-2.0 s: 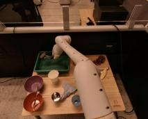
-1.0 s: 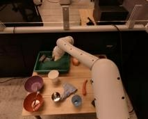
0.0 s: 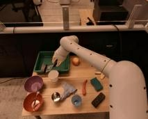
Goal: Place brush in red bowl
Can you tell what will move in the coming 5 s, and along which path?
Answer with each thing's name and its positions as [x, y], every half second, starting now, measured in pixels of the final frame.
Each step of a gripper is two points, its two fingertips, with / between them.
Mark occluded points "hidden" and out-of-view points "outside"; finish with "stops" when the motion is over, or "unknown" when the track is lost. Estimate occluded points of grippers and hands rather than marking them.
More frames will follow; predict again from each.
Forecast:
brush with black handle: [49, 67] [54, 74] [57, 78] [60, 82] [59, 85] [56, 87] [54, 88] [52, 89] [50, 90] [48, 91] [45, 92]
robot's right gripper: [54, 63]/[53, 62] [58, 69]/[55, 68] [62, 73]/[60, 73] [63, 77]/[62, 76] [62, 77]/[60, 77] [59, 78]/[57, 78] [57, 79]/[55, 79] [55, 80]/[53, 80] [53, 81]/[51, 81] [49, 82]/[48, 82] [47, 82]/[45, 82]

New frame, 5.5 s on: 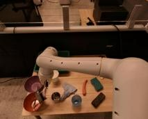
brush with black handle: [43, 93] [40, 94] [38, 95] [38, 96] [36, 97] [35, 98] [34, 99] stops
robot's right gripper: [44, 83]/[43, 83] [42, 84]/[40, 85] [40, 86]/[38, 86] [39, 86]/[37, 87] [38, 87]/[36, 87] [39, 88]/[33, 89] [44, 88]/[27, 91] [45, 87]/[26, 91] [46, 86]/[27, 90] stops

